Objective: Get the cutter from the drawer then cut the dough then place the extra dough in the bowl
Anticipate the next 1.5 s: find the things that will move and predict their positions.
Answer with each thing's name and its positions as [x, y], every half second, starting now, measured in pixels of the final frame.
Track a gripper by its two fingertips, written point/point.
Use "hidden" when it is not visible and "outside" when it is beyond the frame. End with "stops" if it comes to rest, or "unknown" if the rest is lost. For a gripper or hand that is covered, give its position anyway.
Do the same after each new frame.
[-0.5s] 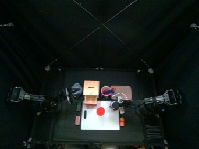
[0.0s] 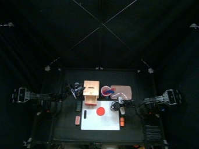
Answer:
left gripper: [86, 87]/[84, 91] [90, 81]/[87, 85] [90, 77]/[88, 78] [93, 80]/[91, 81]
right gripper: [111, 108]/[111, 106] [107, 108]/[107, 104] [99, 112]/[99, 109] [93, 114]/[92, 111]

